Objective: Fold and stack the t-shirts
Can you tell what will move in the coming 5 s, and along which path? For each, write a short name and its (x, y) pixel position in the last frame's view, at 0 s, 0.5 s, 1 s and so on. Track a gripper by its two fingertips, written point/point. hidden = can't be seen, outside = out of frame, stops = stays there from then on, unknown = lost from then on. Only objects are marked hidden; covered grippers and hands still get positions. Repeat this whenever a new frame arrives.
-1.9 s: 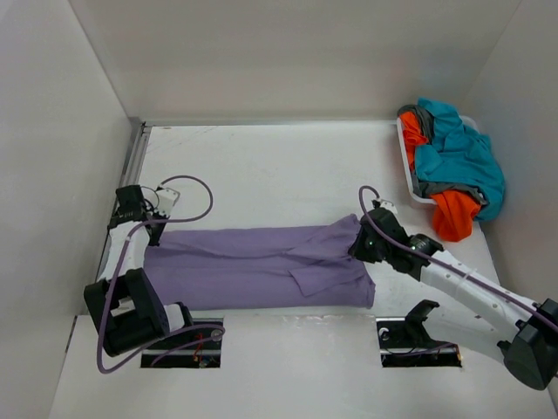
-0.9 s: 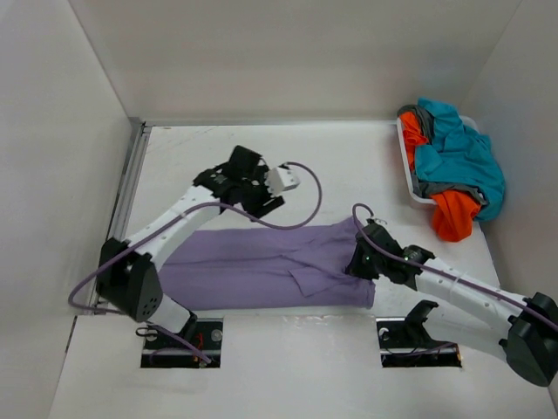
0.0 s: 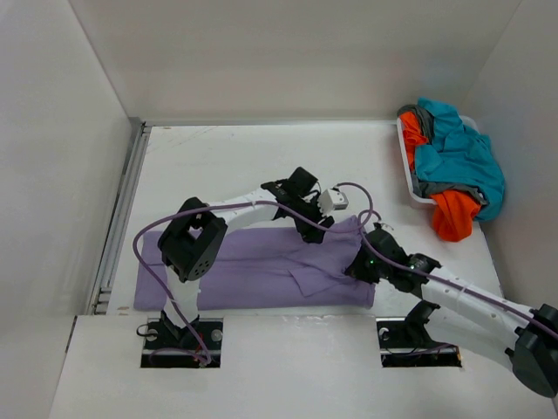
robot's left gripper: (318, 230)/(322, 242) (315, 240)/(318, 251) (313, 238)/(317, 248) (315, 245)/(316, 250) (314, 244)/(315, 248) (316, 250)/(316, 252) (312, 238)/(312, 240) (302, 251)/(302, 253) (299, 242)/(299, 244) (298, 233)/(299, 235) (290, 234)/(292, 237)
robot's right gripper: (346, 271)/(346, 271) (346, 269)/(346, 269) (346, 269)/(346, 269) (346, 269)/(346, 269) (346, 269)/(346, 269) (346, 269)/(346, 269) (350, 270)/(350, 270) (345, 277)/(345, 277) (349, 251)/(349, 251) (351, 237)/(352, 238) (353, 237)/(360, 240)

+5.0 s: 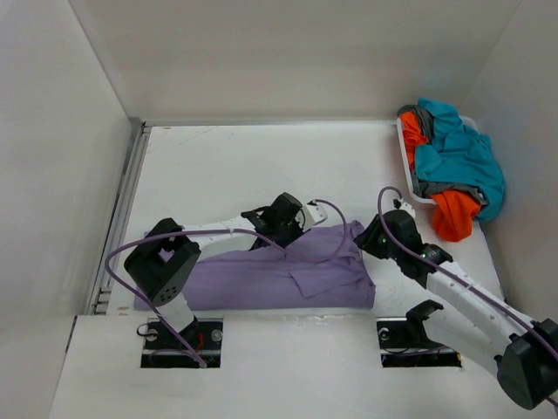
purple t-shirt: (256, 268) (256, 268) (256, 268) (256, 268) (256, 268) (256, 267) (257, 238) (258, 225) (258, 225) (260, 220) (262, 215)
robot's left gripper: (289, 233)/(292, 238) (286, 226)/(294, 239) (281, 227)/(289, 241) (248, 216)/(260, 229) (158, 211)/(179, 218) (136, 227)/(157, 231) (127, 231)/(149, 235) (137, 225)/(157, 231) (141, 218)/(163, 225) (147, 221)/(168, 229) (171, 217)/(191, 225)
robot's right gripper: (355, 239)/(361, 242) (347, 242)/(348, 242) (342, 248)/(342, 248) (348, 269)/(349, 270) (357, 219)/(372, 225) (355, 228)/(357, 228) (322, 160)/(325, 161) (343, 159)/(356, 162) (346, 173)/(358, 178) (345, 160)/(345, 160) (341, 135)/(354, 142)

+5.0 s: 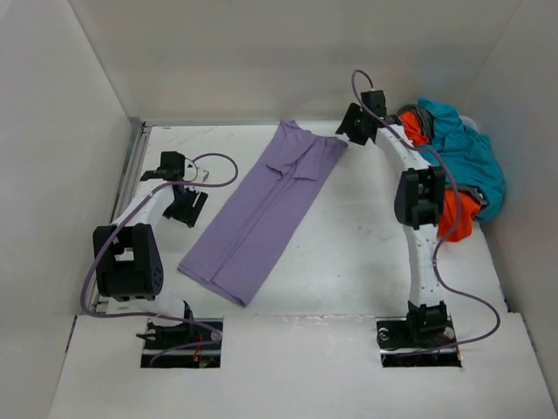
purple t-shirt: (262, 215) (262, 215) (262, 215) (269, 218) (279, 224) (285, 229) (286, 230) (287, 224) (289, 214) (291, 204) (292, 197)
robot's left gripper: (171, 217)/(191, 225) (163, 218)/(185, 223) (150, 219)/(176, 220) (150, 227)/(177, 228) (189, 219)/(207, 239) (237, 277)/(223, 299) (236, 297)/(217, 309) (236, 304)/(233, 306) (248, 256)/(247, 260) (258, 203)/(259, 206) (259, 191)/(259, 194)
robot's right gripper: (339, 132)/(351, 139) (310, 206)/(324, 211) (261, 281)/(274, 285) (239, 293)/(242, 295) (274, 307)/(274, 307) (293, 321)/(293, 321) (295, 318)/(295, 318) (296, 318)/(296, 318) (298, 282)/(298, 282) (319, 228)/(319, 228) (315, 215)/(318, 218)

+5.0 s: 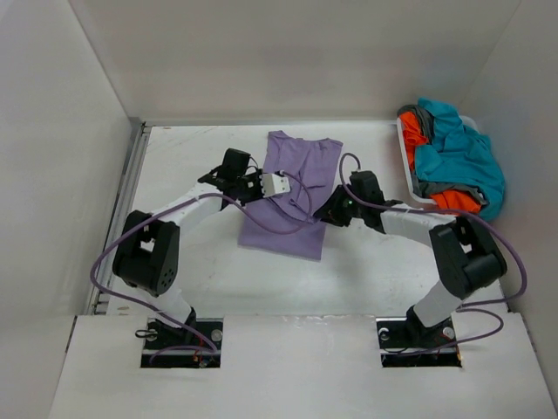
purple t-shirt: (292, 196) (292, 196) (292, 196) (292, 196) (291, 198) (291, 231) (294, 259) (293, 252) (294, 247) (294, 242) (293, 238)
robot's left gripper: (259, 190)/(260, 194) (240, 151)/(249, 171) (243, 226)/(239, 250) (247, 227)/(244, 245) (248, 237)/(247, 239) (236, 280)/(236, 283) (242, 257)/(242, 260) (265, 210)/(266, 212) (261, 202)/(264, 206) (244, 170)/(255, 183) (259, 196)/(269, 205)
robot's right gripper: (315, 214)/(319, 217) (328, 181)/(335, 187) (320, 229)/(330, 236) (312, 251)/(324, 259) (311, 254)/(311, 254) (304, 305)/(304, 305) (317, 279)/(317, 279) (336, 237)/(336, 237) (335, 214)/(339, 219) (341, 196)/(343, 198) (330, 222)/(331, 222)

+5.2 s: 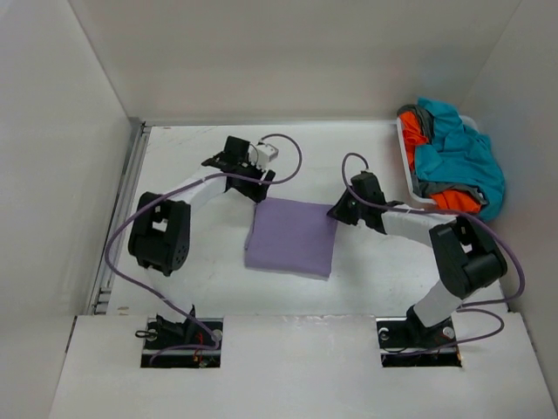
purple t-shirt: (292, 237) (292, 237) (292, 237) (273, 231) (225, 198) (175, 160) (169, 156) (168, 155) (168, 155) (169, 151) (169, 147)
robot's left gripper: (251, 186)/(266, 197) (242, 206)/(264, 224) (242, 231)/(263, 242) (252, 233)/(254, 234) (186, 187)/(188, 186) (145, 152)/(148, 152) (125, 162)/(141, 157) (143, 130)/(163, 132) (163, 147)/(178, 150) (164, 134)/(182, 139) (160, 128)/(182, 136)
robot's right gripper: (329, 213)/(330, 214) (341, 206)/(347, 209) (358, 224)/(365, 227) (371, 211)/(377, 215) (374, 182)/(381, 187) (370, 154)/(377, 159) (352, 145)/(361, 150) (349, 165)/(358, 169) (349, 159)/(358, 164) (346, 149)/(355, 155) (374, 139)/(388, 147)

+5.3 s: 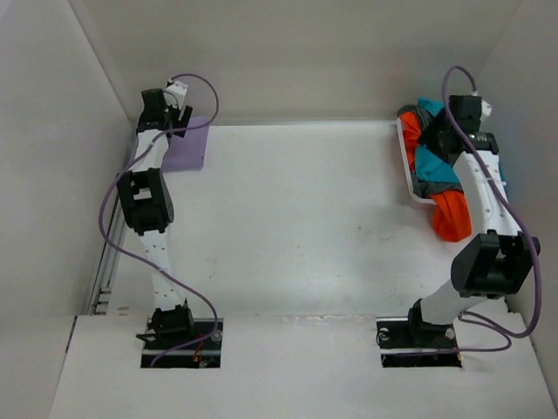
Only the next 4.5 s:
teal t-shirt: (460, 157) (460, 157) (460, 157) (460, 157) (460, 156) (460, 155) (460, 152) (456, 149) (452, 154) (448, 159)
dark gray t-shirt: (435, 164) (435, 164) (435, 164) (435, 164) (435, 164) (435, 161) (434, 156) (427, 151) (423, 149) (419, 147)
robot's left gripper: (156, 117)/(180, 126) (200, 127)/(223, 138) (209, 147)/(232, 156) (214, 150)/(236, 159) (215, 150)/(237, 160) (218, 153)/(240, 164) (224, 158)/(245, 170) (225, 160)/(246, 173) stops
robot's right gripper: (423, 141)/(438, 152) (453, 160)/(468, 171) (448, 163)/(463, 173) (424, 167)/(439, 173) (415, 161)/(425, 165) (433, 151)/(433, 151) (447, 145)/(447, 145) (438, 166)/(442, 169) (439, 188)/(447, 195) (439, 193)/(439, 193)

